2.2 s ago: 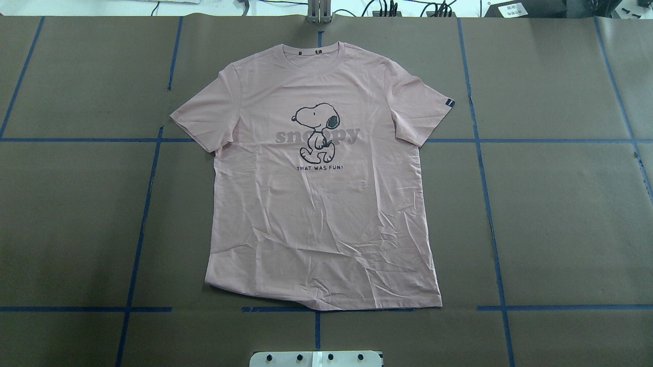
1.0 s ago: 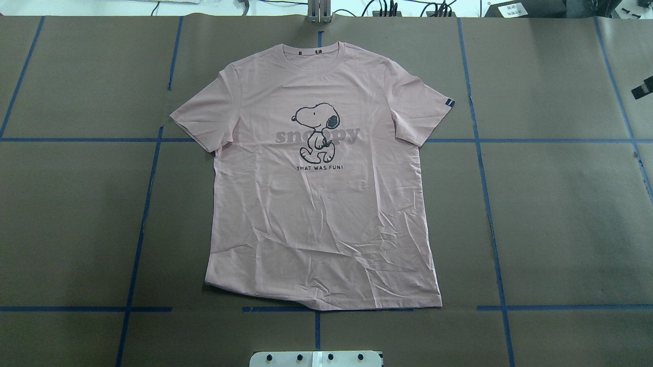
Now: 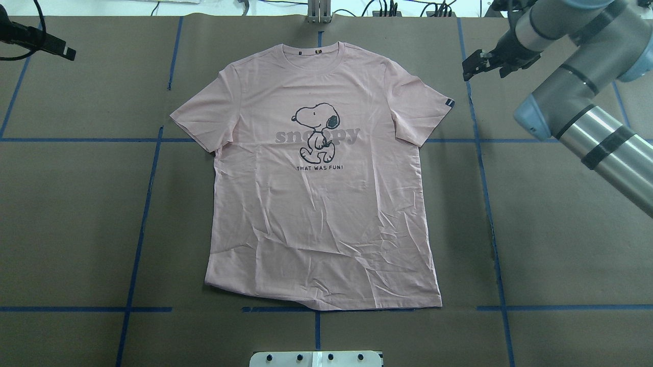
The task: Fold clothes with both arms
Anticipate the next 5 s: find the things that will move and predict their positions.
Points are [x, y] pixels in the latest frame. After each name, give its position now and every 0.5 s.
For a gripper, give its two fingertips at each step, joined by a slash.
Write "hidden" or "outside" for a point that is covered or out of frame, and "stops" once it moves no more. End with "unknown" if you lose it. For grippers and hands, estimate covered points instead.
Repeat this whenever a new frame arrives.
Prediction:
robot's left gripper: [39, 47]/[74, 56] [83, 54]/[119, 59] [89, 53]/[124, 58] [89, 53]/[125, 58] [89, 53]/[125, 58] [90, 52]/[126, 57] [91, 51]/[127, 56] [92, 50]/[127, 55] [90, 51]/[126, 56] [93, 50]/[129, 53] [109, 56]/[144, 58]
robot's right gripper: [466, 78]/[499, 74] [443, 92]/[475, 89] [438, 100]/[469, 96] [434, 100]/[464, 96] [436, 101]/[460, 98] [440, 98]/[447, 97] [434, 91]/[434, 91] [413, 83]/[413, 83] [364, 83]/[364, 83] [354, 85]/[355, 85] [346, 85]/[360, 84]

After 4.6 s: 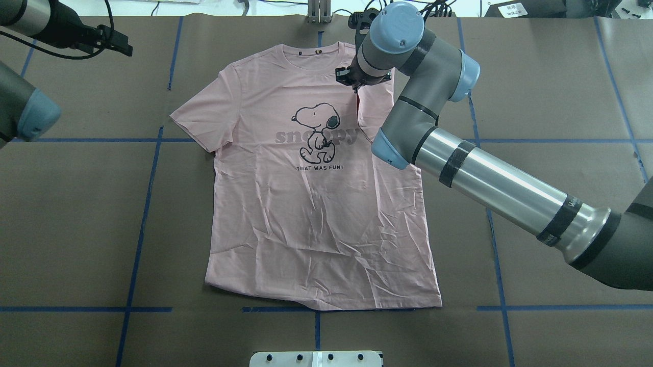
robot's left gripper: [94, 49]/[130, 52] [122, 63]/[157, 64] [162, 100]/[197, 96] [167, 118]/[202, 113] [163, 119]/[197, 115] [162, 119]/[193, 115] [166, 117]/[190, 114] [177, 115]/[187, 114] [192, 107]/[192, 107] [224, 93]/[225, 92] [259, 91]/[260, 91]
robot's right gripper: [354, 86]/[355, 85] [342, 85]/[362, 84] [352, 95]/[389, 96] [369, 99]/[406, 100] [377, 95]/[414, 97] [381, 92]/[418, 95] [382, 92]/[419, 94] [382, 92]/[419, 94] [386, 95]/[422, 97] stops

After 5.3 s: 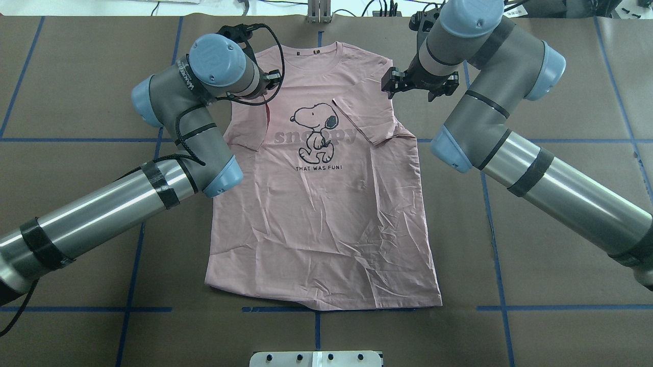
robot's left gripper: [263, 91]/[264, 90] [258, 99]/[283, 90] [217, 127]/[252, 119] [183, 157]/[222, 150] [176, 160]/[216, 153] stops
robot's right gripper: [391, 96]/[427, 98] [392, 98]/[429, 100] [417, 116]/[456, 119] [438, 174]/[479, 176] [416, 229]/[455, 235] [408, 262]/[447, 268] [410, 274]/[449, 279] [410, 276]/[448, 281] [411, 276]/[447, 281] [419, 278]/[436, 281] [424, 280]/[427, 280]

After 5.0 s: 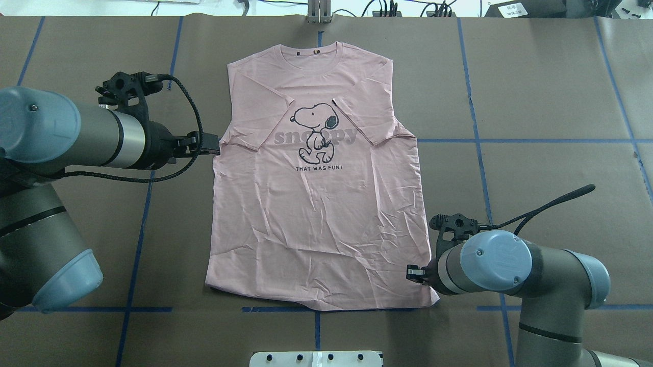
pink Snoopy T-shirt: [317, 182] [317, 182] [317, 182] [317, 182] [317, 182] [317, 182] [317, 182] [317, 182] [317, 183] [315, 190] [313, 196]
robot's left gripper: [177, 157]/[217, 150] [180, 178]/[219, 169] [189, 244]/[228, 230] [192, 278]/[230, 265] [196, 289]/[232, 279] [199, 288]/[235, 280] [202, 287]/[233, 280] [214, 284]/[227, 282] [222, 281]/[223, 281] [216, 279]/[217, 279] [201, 289]/[202, 289]
robot's right gripper: [424, 280]/[427, 280] [422, 276]/[422, 276] [419, 270]/[420, 270] [420, 265]/[420, 265] [419, 263]/[420, 263] [419, 262]/[420, 262] [420, 262]/[420, 262] [420, 262]/[420, 262] [419, 262]/[420, 262] [425, 258]/[425, 259] [437, 285]/[438, 285]

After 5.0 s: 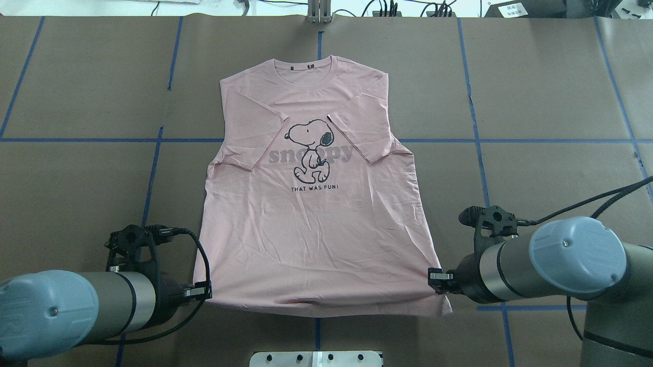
pink Snoopy T-shirt: [313, 197] [316, 215] [318, 218] [317, 195] [316, 172] [315, 165] [314, 160] [318, 153] stops
robot's left gripper: [200, 291]/[201, 291] [200, 316]/[201, 316] [199, 302]/[200, 302] [201, 231]/[202, 231] [202, 181]/[202, 181] [208, 145]/[208, 145] [207, 132]/[208, 131] [219, 118]/[219, 118] [217, 109]/[218, 109] [218, 106]/[218, 106] [215, 107]/[226, 104]
robot's right gripper: [439, 289]/[439, 289] [444, 336]/[445, 336] [436, 290]/[437, 290] [420, 226]/[421, 226] [409, 169]/[410, 170] [407, 129]/[408, 129] [399, 103]/[399, 103] [396, 82]/[396, 83] [398, 81]/[398, 81] [397, 82]/[397, 82] [393, 82]/[401, 87]

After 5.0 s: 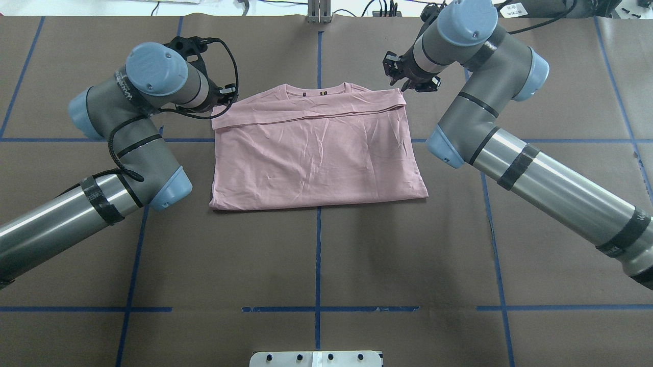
pink Snoopy T-shirt: [317, 149] [317, 149] [317, 149] [317, 149] [317, 149] [317, 149] [317, 149] [326, 156] [364, 192] [395, 231] [400, 246]
robot's left gripper: [213, 107]/[227, 103] [206, 105]/[241, 96] [211, 104]/[245, 96] [212, 104]/[246, 95] [212, 104]/[247, 95] [210, 104]/[245, 95] [210, 105]/[244, 96] [212, 104]/[247, 95] [211, 108]/[246, 99] [215, 120]/[251, 112] [224, 134]/[261, 126]
robot's right gripper: [393, 82]/[402, 87] [383, 85]/[413, 98] [404, 140]/[438, 153] [402, 181]/[437, 190] [403, 187]/[438, 196] [407, 190]/[433, 196] [418, 194]/[419, 194] [427, 200]/[428, 200] [471, 264]/[472, 264] [480, 343]/[481, 343] [458, 361]/[485, 365]

